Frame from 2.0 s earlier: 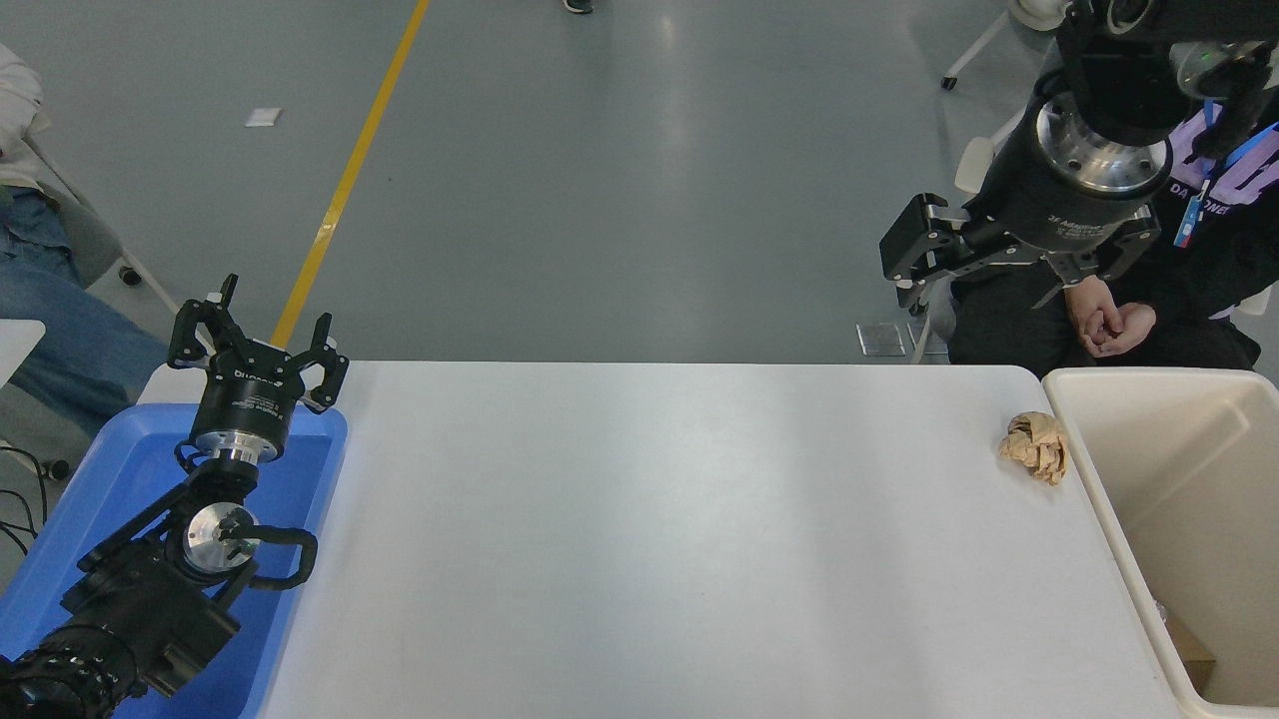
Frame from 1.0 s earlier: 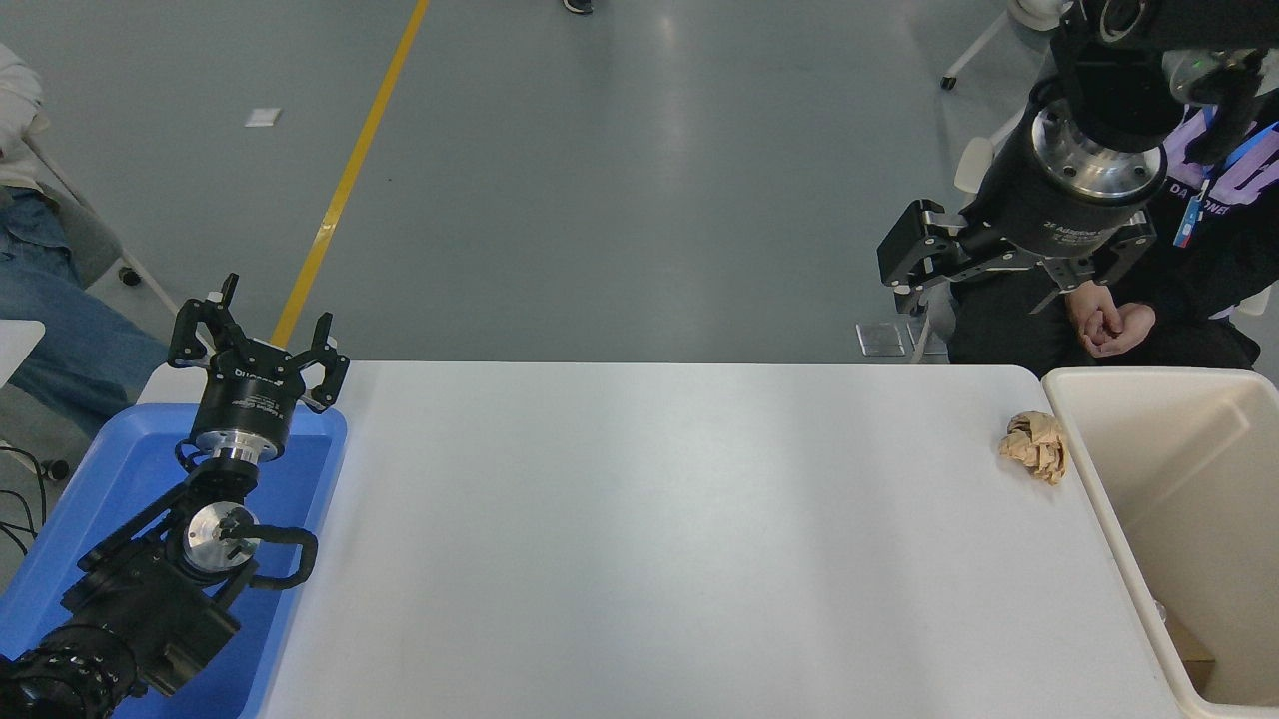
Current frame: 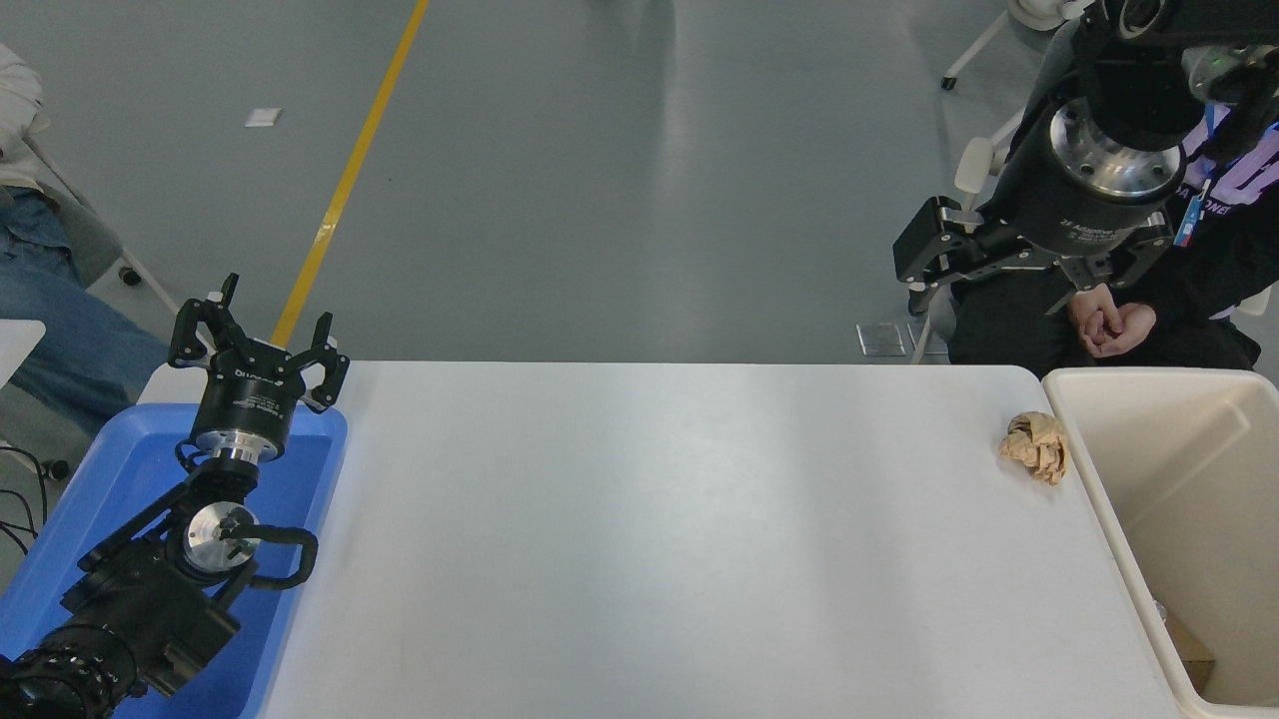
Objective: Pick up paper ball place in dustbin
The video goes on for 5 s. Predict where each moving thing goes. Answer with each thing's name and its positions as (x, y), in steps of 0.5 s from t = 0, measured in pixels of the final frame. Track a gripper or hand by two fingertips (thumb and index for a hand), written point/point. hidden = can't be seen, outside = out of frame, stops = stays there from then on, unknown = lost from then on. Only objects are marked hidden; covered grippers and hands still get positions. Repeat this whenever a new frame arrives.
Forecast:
robot's right gripper: (924, 303)/(1043, 307) (946, 303)/(1057, 318) (1005, 325)/(1102, 347) (1008, 377)/(1096, 396) (992, 397)/(1071, 421) (1009, 417)/(1085, 449) (1028, 428)/(1079, 457) (1044, 449)/(1044, 449) (1040, 461)/(1040, 461) (995, 415)/(1055, 465) (1015, 409)/(1046, 478)

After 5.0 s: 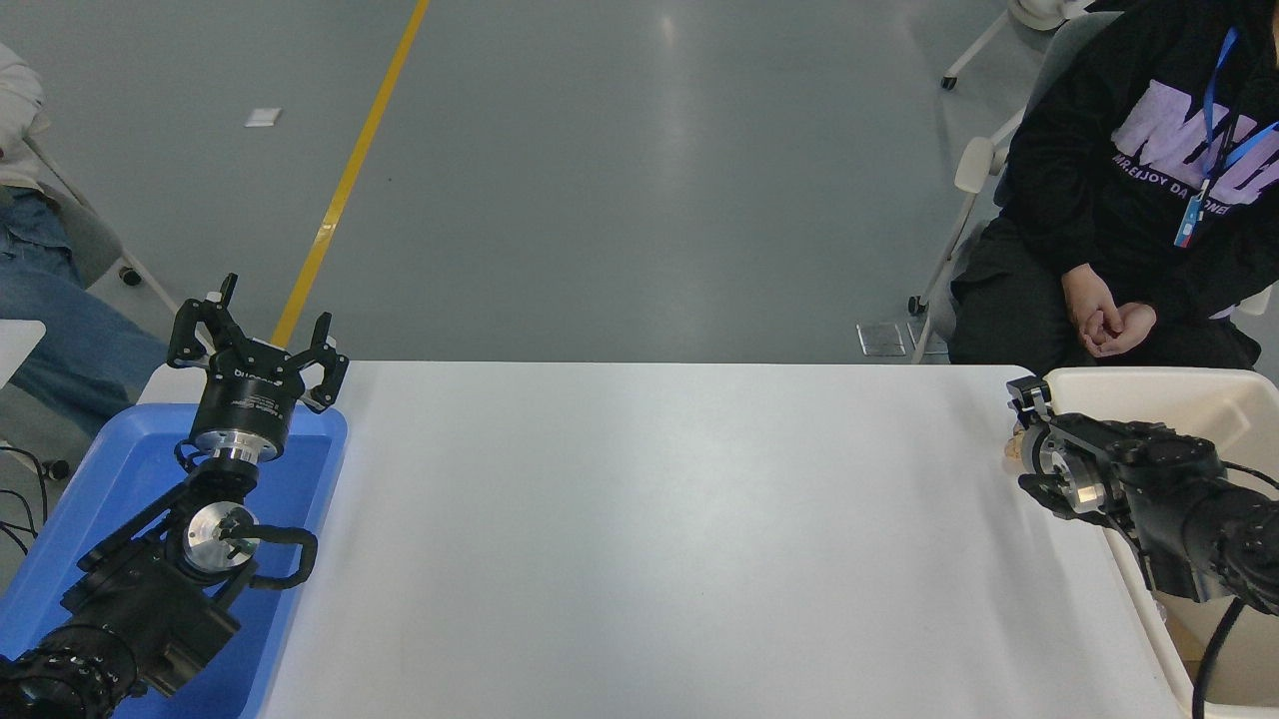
crumpled brown paper ball: (1039, 445) (1037, 445) (1037, 445) (1035, 452) (1027, 481) (1027, 481) (1027, 481) (1026, 481) (1034, 466) (1058, 428) (1063, 347)
left hand: (1119, 326)/(1101, 344) (1119, 326)/(1101, 344) (1098, 312)/(1091, 336) (1079, 382)/(1051, 407) (1072, 399)/(1047, 425) (1168, 314)/(1163, 329) (1138, 356)/(1130, 370) (1123, 359)/(1111, 375) stops
right hand: (1115, 316)/(1095, 342) (1115, 316)/(1095, 342) (1098, 323)/(1085, 342) (1094, 328)/(1082, 346) (1087, 331)/(1077, 347) (1092, 330)/(1080, 349) (1135, 340)/(1126, 365) (1129, 356)/(1117, 372) stops
robot's right gripper: (1016, 409)/(1045, 478) (1040, 402)/(1054, 475) (1050, 404)/(1063, 477) (1054, 406)/(1066, 479) (1054, 409)/(1068, 482) (1044, 416)/(1098, 476) (1007, 446)/(1062, 491) (1036, 476)/(1036, 476) (1040, 466)/(1040, 466) (1067, 438)/(1067, 438) (1073, 350)/(1073, 350)

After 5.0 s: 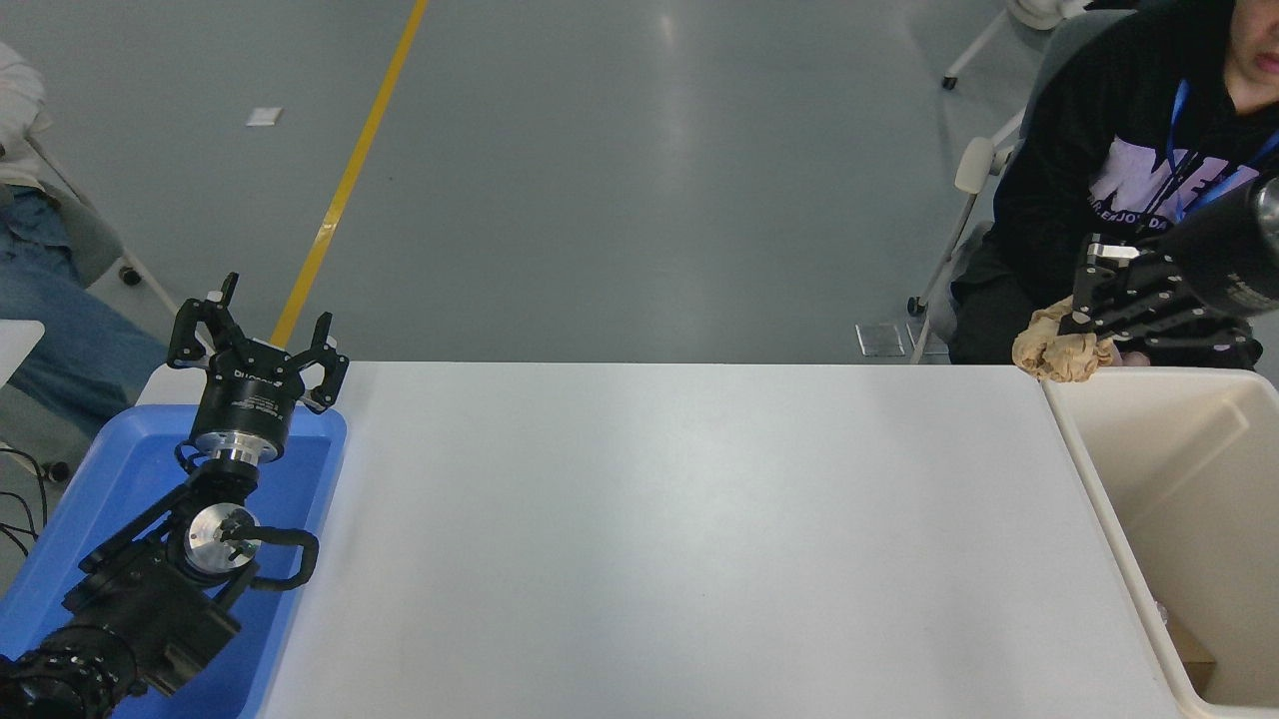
crumpled brown paper ball: (1063, 342) (1075, 266) (1129, 262) hidden hidden hidden (1259, 547) (1261, 545) hidden hidden hidden
left hand: (1123, 359)/(1111, 375) (1123, 359)/(1111, 375) (1123, 359)/(1111, 375) (1121, 358)/(1109, 374) (1123, 359)/(1111, 375) (1122, 358)/(1110, 374) (1123, 359)/(1111, 375) (1123, 359)/(1111, 375) (1124, 360)/(1112, 376) (1127, 358)/(1115, 374) (1156, 320)/(1152, 342)
robot's right gripper: (1072, 344)/(1072, 344) (1074, 255)/(1074, 255) (1170, 264)/(1170, 264) outside outside outside outside (1271, 516)/outside (1253, 489)/outside (1249, 468)/outside (1235, 448)/outside

